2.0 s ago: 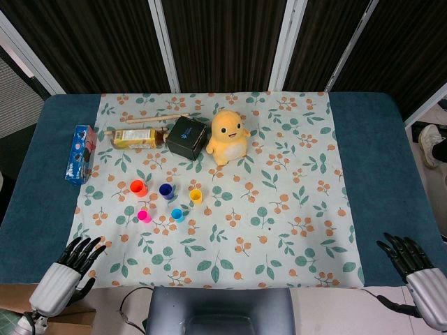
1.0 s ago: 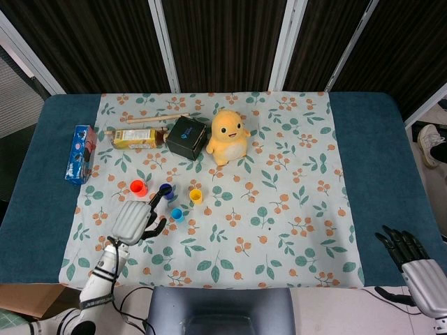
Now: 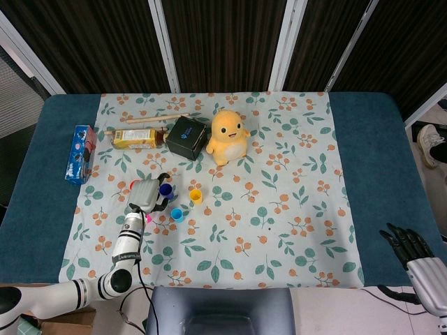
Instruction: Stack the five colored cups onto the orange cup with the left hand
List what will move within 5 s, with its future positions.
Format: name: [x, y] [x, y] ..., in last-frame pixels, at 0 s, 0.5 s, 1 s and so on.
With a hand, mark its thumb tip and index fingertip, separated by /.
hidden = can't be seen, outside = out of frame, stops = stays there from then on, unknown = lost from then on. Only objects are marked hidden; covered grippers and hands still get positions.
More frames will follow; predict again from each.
dark blue cup: [167, 191] [167, 191] [155, 183] [139, 182] [135, 185] hidden [138, 188] stops
left robot hand: [167, 199]/[169, 177] [168, 198]/[169, 184] [156, 190]/[157, 175] [140, 189]/[142, 175] [136, 192]/[138, 178] [156, 202]/[156, 169] [191, 202]/[193, 174] [197, 204]/[199, 179] [196, 207]/[199, 184] [193, 205]/[196, 191] [195, 202]/[196, 188]

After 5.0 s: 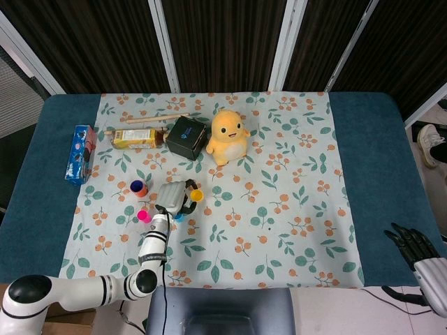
yellow cup: [197, 195] [157, 172] [136, 177] [138, 184] stops
light blue cup: [177, 215] [177, 215] [177, 215] [177, 215] [177, 215] [177, 215] [177, 215] [177, 215] [178, 215] [178, 217] [171, 206]
left robot hand: [195, 202]/[196, 188] [156, 179]/[155, 165] [135, 183]/[133, 169] [136, 191]/[136, 176] [135, 192]/[133, 174] [145, 203]/[142, 170] [171, 228]/[175, 193] [179, 229]/[183, 201] [178, 226]/[181, 205] [178, 225]/[181, 209] [172, 213]/[174, 199]

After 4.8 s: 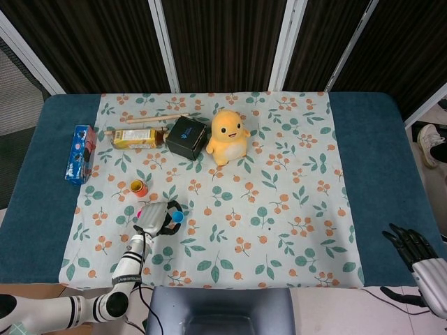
light blue cup: [178, 217] [159, 188] [137, 181] [137, 184] stops
pink cup: [144, 216] [144, 216] [144, 216] [144, 216] [144, 216] [144, 216] [144, 216] [144, 216] [144, 215] [143, 206] [142, 177]
left robot hand: [179, 224]/[181, 211] [162, 195]/[163, 182] [139, 188]/[138, 174] [139, 190]/[134, 166] [139, 198]/[133, 165] [143, 226]/[144, 192] [145, 231]/[147, 206] [147, 227]/[149, 209] [147, 222]/[149, 210] [147, 212]/[147, 201] [146, 182]/[146, 172]

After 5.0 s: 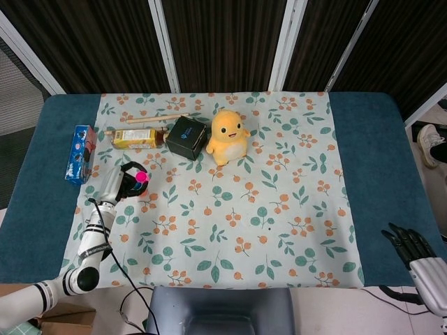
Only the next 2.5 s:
pink cup: [142, 177] [139, 179] [135, 182] [134, 184] stops
left robot hand: [146, 182]/[146, 172] [144, 184]/[143, 174] [139, 187]/[138, 176] [138, 191]/[135, 171] [135, 211]/[132, 178] [126, 237]/[129, 201]

